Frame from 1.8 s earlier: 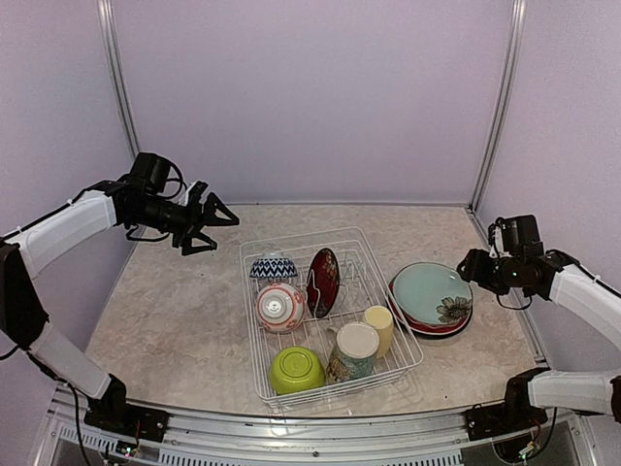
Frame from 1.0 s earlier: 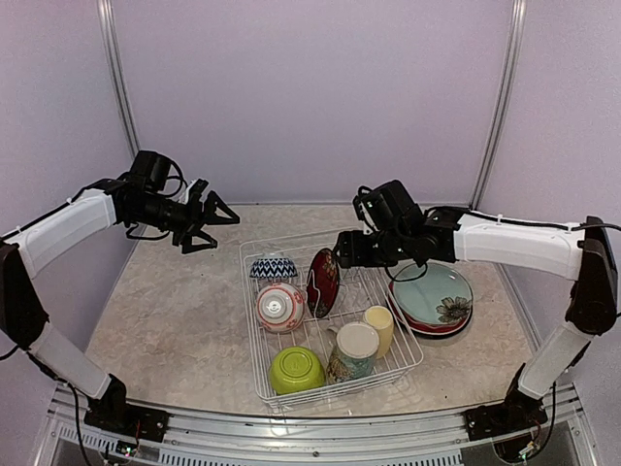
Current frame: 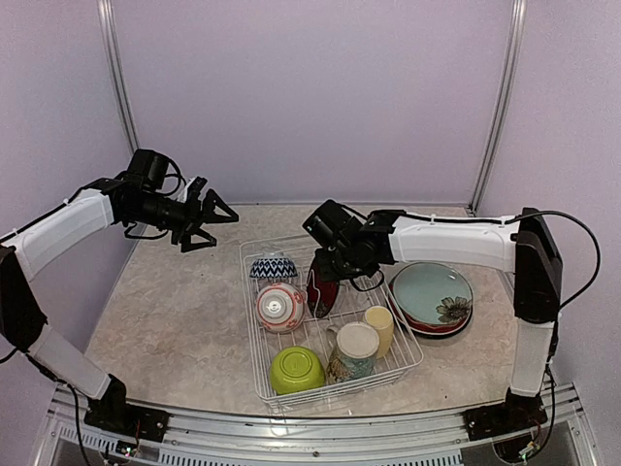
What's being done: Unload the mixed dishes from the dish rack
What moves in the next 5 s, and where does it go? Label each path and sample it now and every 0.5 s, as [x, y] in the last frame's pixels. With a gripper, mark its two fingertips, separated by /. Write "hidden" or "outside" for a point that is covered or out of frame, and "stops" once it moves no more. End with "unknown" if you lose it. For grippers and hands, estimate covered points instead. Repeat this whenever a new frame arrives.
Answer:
small red floral plate: [323, 282] [326, 278] [337, 261] [384, 238] [453, 250] [444, 279] [432, 288] [432, 293] stops
robot's right gripper: [331, 268]/[336, 268] [333, 255]/[336, 254] [342, 240]/[345, 239] [400, 217]/[402, 217] [484, 236]/[485, 237] [467, 274]/[468, 276] [454, 282]/[455, 283] [454, 281]/[459, 287] [460, 268]/[478, 282] [438, 252]/[469, 264] [347, 297]/[381, 286]

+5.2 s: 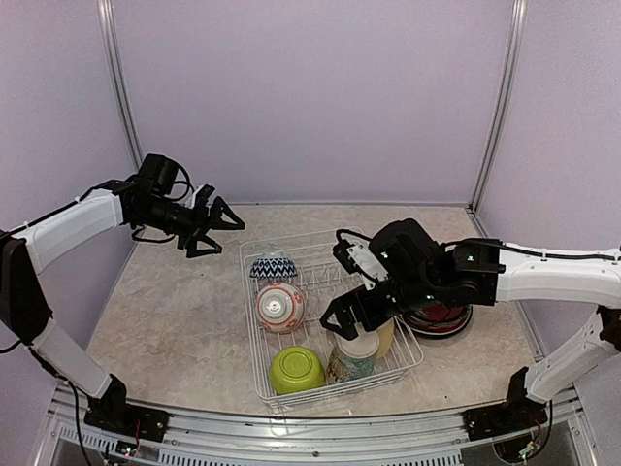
teal and cream patterned mug: [352, 353] [352, 353] [352, 353] [352, 353] [349, 349] [339, 328] [343, 282] [334, 245] [297, 220] [272, 216] [257, 214]
robot's left gripper: [222, 249]/[243, 227] [222, 249]/[243, 227] [222, 249]/[243, 227] [222, 249]/[244, 227] [222, 249]/[244, 227] [222, 249]/[244, 227] [220, 247]/[242, 226] [236, 229]/[240, 202] [243, 224]/[235, 195] [243, 224]/[235, 195] [239, 216]/[234, 199]
robot's right gripper: [323, 322]/[357, 303] [324, 351]/[358, 324] [333, 363]/[365, 335] [336, 363]/[364, 339] [334, 357]/[363, 333] [327, 332]/[358, 312] [340, 275]/[371, 271] [340, 231]/[362, 241] [308, 202]/[323, 214] [283, 196]/[291, 210] [271, 203]/[274, 216]

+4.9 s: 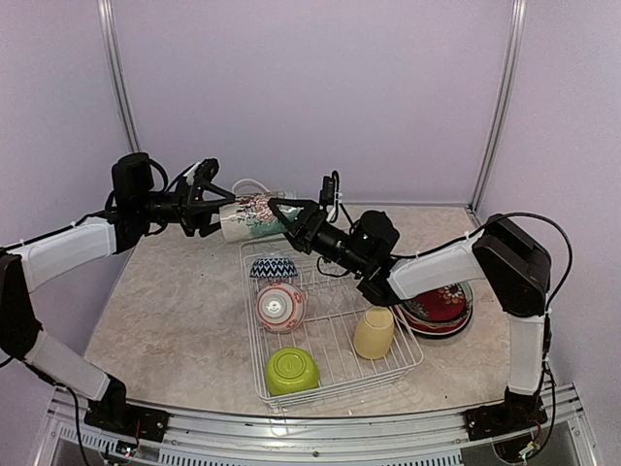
teal and cream patterned mug: [257, 215] [257, 213] [254, 222] [209, 229] [151, 236] [149, 248] [152, 245] stops
robot's left gripper: [239, 216]/[234, 199] [237, 208]/[237, 207] [234, 213]/[234, 211] [201, 209]/[201, 207] [150, 223]/[152, 222] [156, 235]/[158, 234] [151, 235]/[160, 230] [147, 231]/[169, 214] [145, 195]/[169, 170] [164, 197]/[188, 173] [171, 201]/[195, 177]
robot's right gripper: [271, 202]/[274, 216] [271, 199]/[273, 213] [275, 208]/[282, 224] [293, 211]/[304, 225] [312, 209]/[335, 218] [343, 206]/[374, 213] [346, 223]/[381, 227] [332, 239]/[369, 238] [325, 286]/[367, 272] [345, 314]/[387, 300] [353, 338]/[391, 324]

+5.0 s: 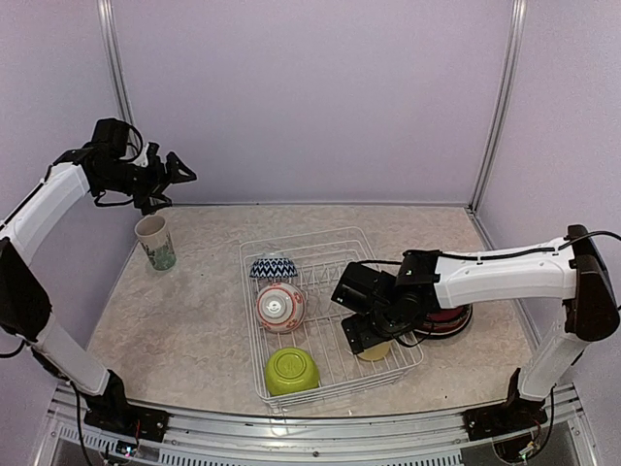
yellow mug: [375, 334] [374, 334] [374, 335] [369, 305] [342, 269] [305, 238] [298, 218] [296, 227] [280, 231] [209, 221] [134, 230]
robot's left gripper: [172, 201]/[195, 177] [176, 203]/[199, 179] [180, 205]/[204, 182] [199, 206]/[218, 180] [272, 239]/[275, 206] [289, 235]/[285, 207] [290, 225]/[286, 210] [287, 217]/[286, 215] [280, 222]/[279, 220] [225, 206]/[227, 205] [140, 213]/[142, 211]
robot's right gripper: [354, 339]/[391, 324] [350, 335]/[388, 323] [355, 333]/[387, 325] [356, 300]/[385, 301] [350, 247]/[368, 257] [297, 221]/[311, 231] [297, 208]/[306, 219] [297, 209]/[304, 222] [313, 205]/[325, 218] [334, 216]/[351, 229] [340, 217]/[361, 230]

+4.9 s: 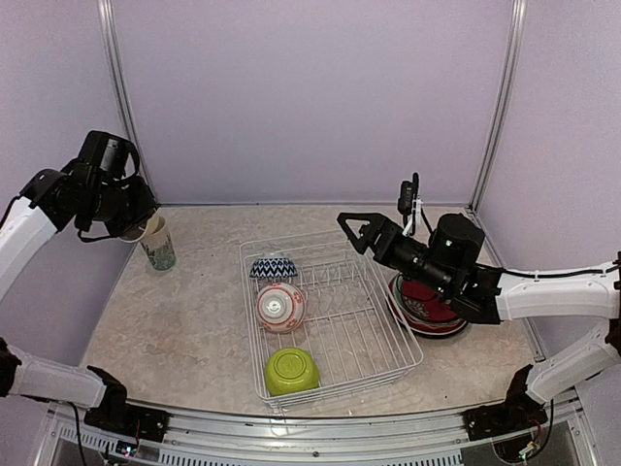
yellow mug: [137, 224] [109, 278] [121, 282] [132, 276] [139, 276] stops
robot's left gripper: [149, 213]/[151, 211] [115, 264]/[116, 262] [128, 269]/[130, 266] [141, 266]/[142, 264] [134, 272]/[148, 256] [129, 252]/[155, 227] [174, 166]/[205, 147] [173, 186]/[207, 176] [166, 182]/[198, 167] [169, 182]/[200, 166] [172, 185]/[202, 168]
robot's right gripper: [340, 217]/[360, 230] [350, 222]/[370, 234] [361, 215]/[381, 227] [353, 223]/[373, 235] [343, 224]/[367, 235] [315, 238]/[347, 242] [275, 262]/[310, 244] [275, 276]/[292, 240] [271, 276]/[282, 239] [270, 279]/[279, 244] [268, 276]/[273, 252]

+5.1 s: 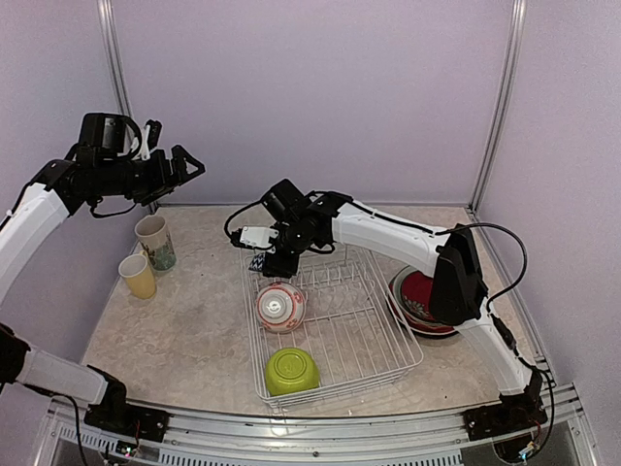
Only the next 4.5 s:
blue zigzag bowl with red interior: [272, 262] [272, 262] [275, 267] [275, 268] [275, 269] [277, 265] [288, 244] [295, 222] [290, 233] [275, 233]
robot's left gripper: [173, 185]/[203, 168] [175, 187]/[205, 170] [178, 189]/[207, 173] [179, 191]/[209, 173] [181, 192]/[210, 175] [181, 192]/[210, 175] [183, 193]/[212, 175] [222, 208]/[247, 192] [246, 233]/[267, 229] [249, 237]/[260, 236]
robot's right gripper: [268, 275]/[273, 252] [268, 264]/[275, 242] [278, 236]/[282, 230] [282, 255]/[295, 235] [284, 253]/[294, 238] [280, 247]/[281, 245] [306, 225]/[308, 223] [311, 214]/[314, 213] [308, 239]/[310, 239] [289, 231]/[291, 231]

